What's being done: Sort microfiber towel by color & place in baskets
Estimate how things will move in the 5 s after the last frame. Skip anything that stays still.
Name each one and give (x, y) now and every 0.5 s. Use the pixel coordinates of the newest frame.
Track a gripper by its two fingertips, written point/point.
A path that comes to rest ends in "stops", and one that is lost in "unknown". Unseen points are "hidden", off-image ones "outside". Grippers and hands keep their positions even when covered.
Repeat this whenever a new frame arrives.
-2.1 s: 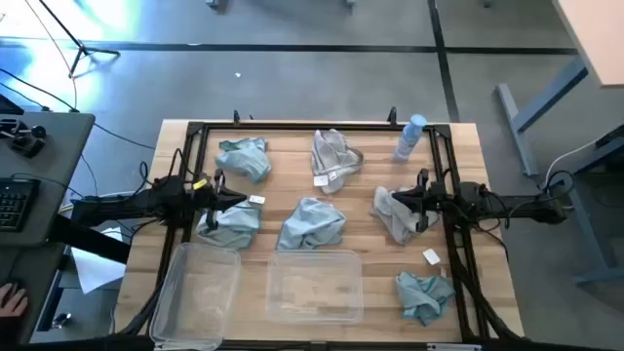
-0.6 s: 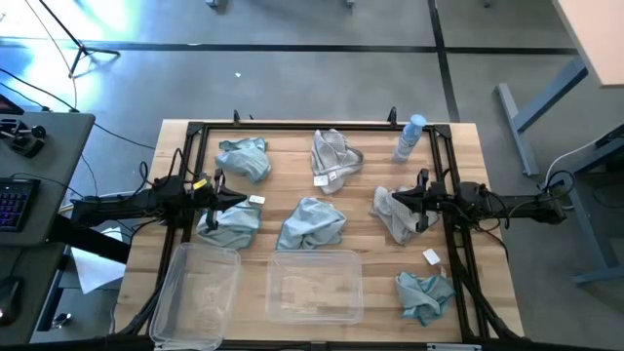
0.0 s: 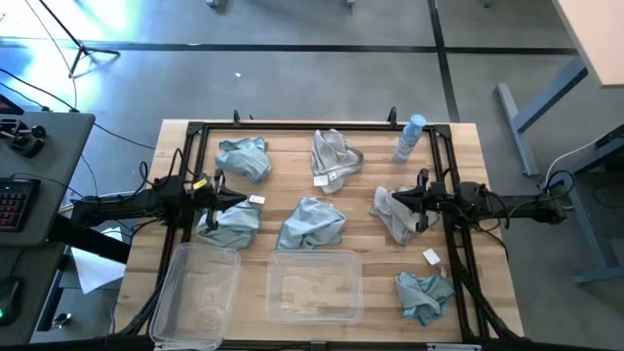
robot's left gripper: (247, 199)/(247, 199) (247, 199)/(247, 199) (246, 185)/(246, 185) (249, 175)/(249, 175) (277, 167)/(277, 167) (304, 184)/(305, 188) (317, 209)/(317, 217) (324, 215)/(325, 222) (325, 218)/(326, 226) (323, 223)/(323, 227) (319, 207)/(319, 207)

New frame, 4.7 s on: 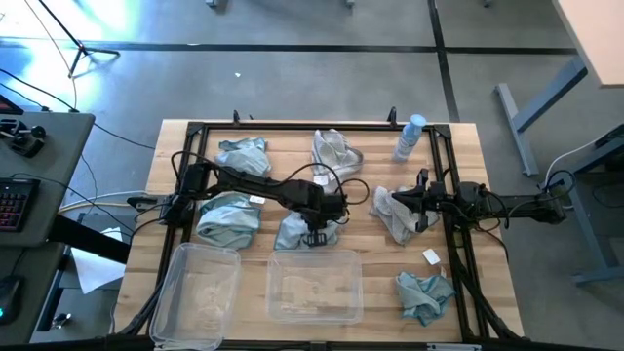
blue microfiber towel: (307, 225) (316, 213) (315, 212) (304, 231) (294, 265) (295, 297) (306, 297) (308, 291) stops
robot's left gripper: (321, 222)/(321, 222) (318, 197)/(318, 197) (307, 191)/(307, 191) (304, 212)/(304, 212) (286, 248)/(286, 248) (291, 288)/(291, 288) (310, 276)/(310, 276) (301, 264)/(301, 264) (315, 295)/(315, 295) (323, 277)/(321, 286) (322, 218)/(320, 227)

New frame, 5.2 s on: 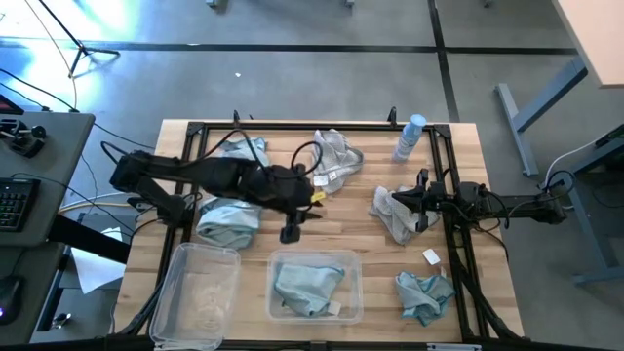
gray microfiber towel: (403, 213) (403, 213) (403, 213) (403, 213) (403, 213) (403, 213) (404, 214) (394, 210) (365, 199) (338, 191) (311, 183)
robot's left gripper: (322, 204)/(322, 213) (322, 183)/(324, 191) (321, 183)/(321, 183) (307, 186)/(307, 186) (282, 183)/(282, 183) (261, 176)/(261, 176) (261, 176)/(261, 176) (263, 176)/(263, 176) (280, 174)/(280, 174) (286, 158)/(289, 168) (288, 160)/(291, 174)
robot's right gripper: (392, 196)/(392, 196) (392, 195)/(392, 195) (392, 193)/(392, 193) (398, 174)/(398, 174) (383, 175)/(383, 175) (399, 191)/(400, 191) (392, 208)/(401, 204) (396, 209)/(396, 208) (367, 156)/(367, 156) (327, 158)/(327, 158) (295, 165)/(295, 165)

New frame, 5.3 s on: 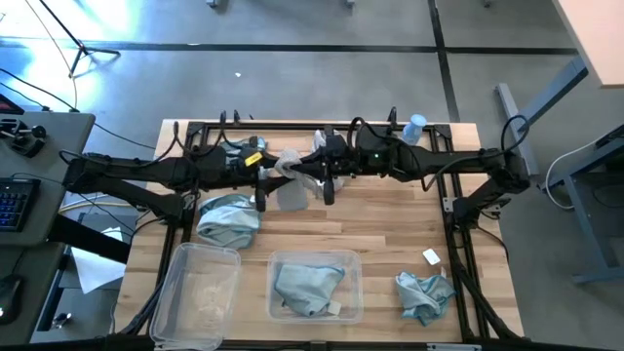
gray microfiber towel: (295, 178) (295, 183) (266, 219) (228, 262) (211, 285) (206, 296) (203, 304) (206, 298) stops
robot's left gripper: (293, 164)/(296, 178) (298, 172)/(298, 173) (268, 177)/(268, 178) (234, 231)/(234, 232) (216, 286)/(216, 287) (207, 293)/(207, 294) (202, 282)/(203, 291) (195, 259)/(198, 273) (234, 203)/(234, 206) (263, 194)/(263, 194) (264, 188)/(264, 188)
robot's right gripper: (292, 166)/(292, 166) (297, 173)/(298, 169) (346, 166)/(348, 160) (369, 177)/(370, 176) (373, 182)/(373, 182) (371, 183)/(371, 183) (372, 181)/(372, 181) (371, 172)/(371, 172) (344, 168)/(344, 168) (342, 171)/(342, 171) (378, 195)/(378, 195)

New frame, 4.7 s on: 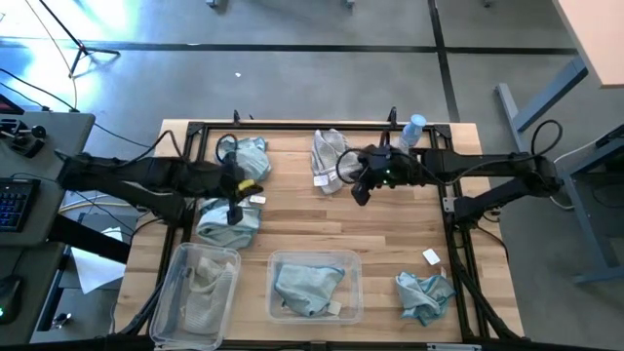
blue microfiber towel: (424, 295) (424, 295) (424, 295) (424, 295) (421, 284) (417, 273) (395, 219) (363, 192) (344, 209) (337, 241) (330, 269)
robot's left gripper: (263, 190)/(263, 190) (264, 185)/(264, 185) (264, 178)/(264, 178) (264, 175)/(264, 175) (266, 172)/(266, 172) (267, 170)/(267, 170) (268, 168)/(268, 168) (268, 169)/(268, 169) (268, 169)/(268, 169) (267, 163)/(267, 163) (267, 163)/(267, 163)
robot's right gripper: (351, 176)/(351, 176) (391, 211)/(391, 211) (410, 267)/(411, 267) (418, 294)/(426, 290) (417, 301)/(424, 295) (424, 259)/(425, 259) (407, 193)/(407, 193) (379, 176)/(379, 176) (349, 179)/(349, 179) (356, 222)/(356, 222) (331, 257)/(331, 257)

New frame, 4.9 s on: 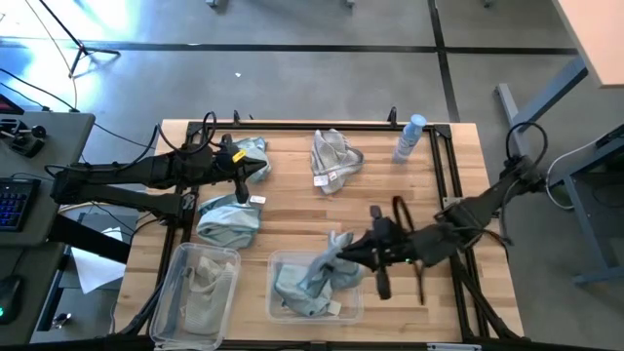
blue microfiber towel: (331, 267) (322, 278) (318, 288) stops
robot's right gripper: (336, 254)/(336, 254) (326, 276)/(326, 276) (339, 305)/(339, 305) (327, 289)/(327, 289) (324, 285)/(323, 276) (328, 280)/(327, 271) (330, 281)/(329, 272) (328, 269)/(328, 261) (340, 235)/(340, 234) (343, 201)/(343, 201) (356, 201)/(356, 201)

